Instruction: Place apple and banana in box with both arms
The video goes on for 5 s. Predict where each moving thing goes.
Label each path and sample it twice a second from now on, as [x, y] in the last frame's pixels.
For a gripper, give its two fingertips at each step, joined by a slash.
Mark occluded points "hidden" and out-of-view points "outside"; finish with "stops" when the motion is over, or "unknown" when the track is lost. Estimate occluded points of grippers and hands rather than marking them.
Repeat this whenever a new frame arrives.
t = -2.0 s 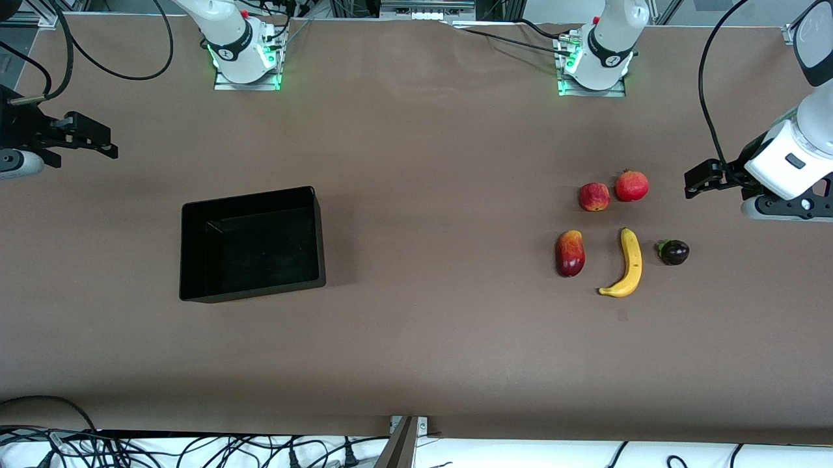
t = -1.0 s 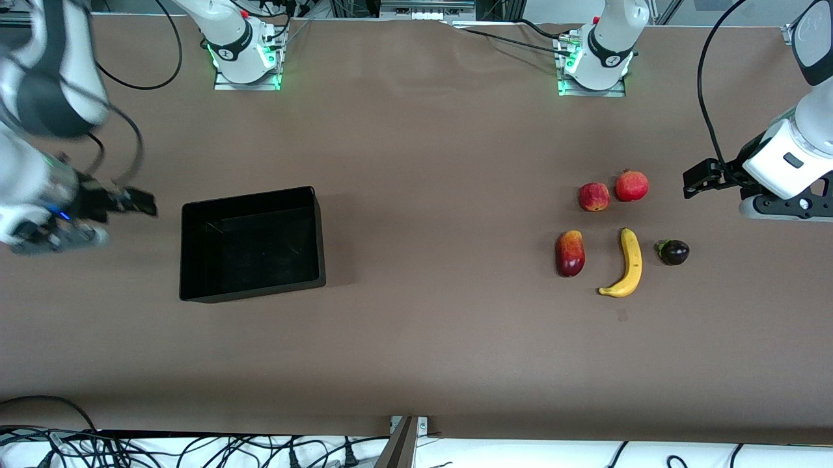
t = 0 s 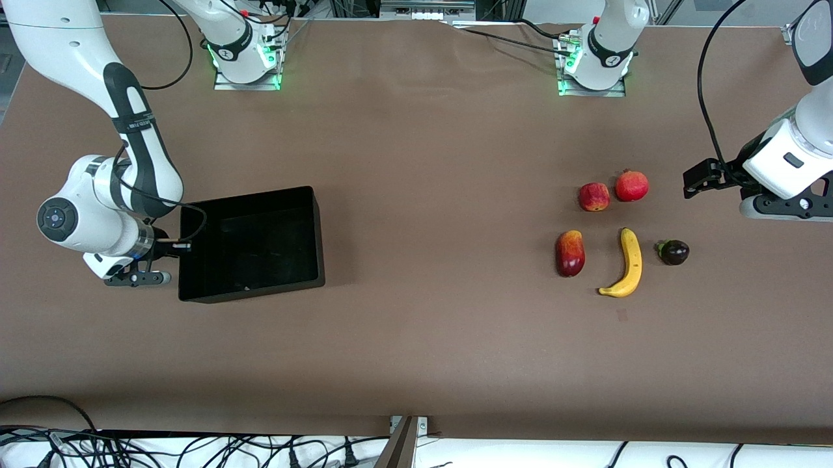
black box: [252, 244] [279, 253] [366, 255] [424, 256] [470, 255] [478, 250] stops
red apple: [594, 196] [594, 196] [594, 196] [594, 196] [594, 196] [594, 196] [594, 196] [594, 196] [596, 197] [602, 205] [540, 229]
robot's left gripper: [687, 194]/[739, 196] [687, 194]/[739, 196] [688, 194]/[740, 195] [688, 194]/[740, 195] [680, 189]/[731, 191] [643, 178]/[687, 181] [603, 197]/[639, 199] [580, 195]/[614, 196] [585, 198]/[609, 199] [593, 205]/[622, 206] [513, 239]/[541, 237]
robot's right gripper: [174, 254]/[194, 253] [207, 264]/[209, 264] [313, 259]/[315, 259] [389, 251]/[391, 251] [403, 250]/[405, 250] [411, 246]/[412, 246] [406, 248]/[419, 248] [327, 264]/[368, 267] [204, 234]/[251, 234] [135, 176]/[183, 175] [119, 171]/[167, 169]

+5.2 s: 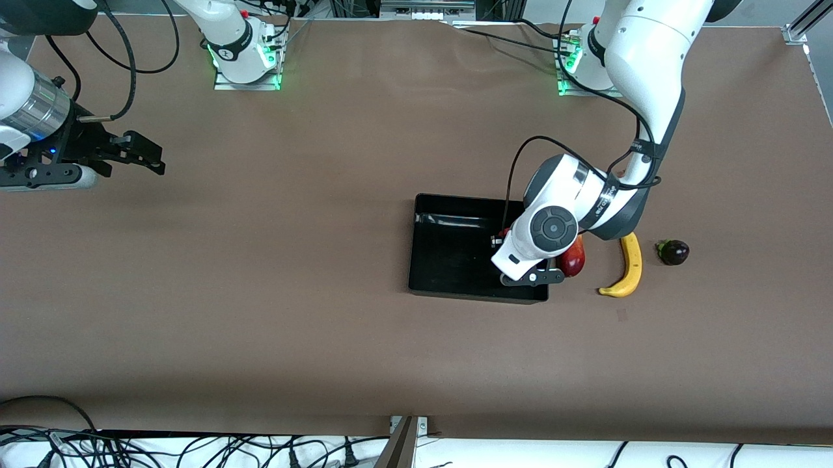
yellow banana: [627, 264] [627, 264] [627, 264] [627, 264] [624, 264] [621, 264] [628, 264] [568, 255] [479, 246] [444, 251] [437, 257]
robot's left gripper: [502, 243]/[529, 241] [507, 233]/[533, 231] [506, 234]/[543, 231] [550, 262]/[590, 260] [616, 281]/[653, 288] [609, 273]/[631, 278] [633, 273]/[647, 276] [542, 257]/[557, 259] [478, 252]/[492, 254] [445, 252]/[469, 253] [548, 249]/[592, 246]
robot's right gripper: [112, 172]/[161, 170] [105, 176]/[156, 174] [106, 186]/[157, 184] [107, 187]/[159, 184] [106, 188]/[158, 185] [105, 191]/[157, 188] stops

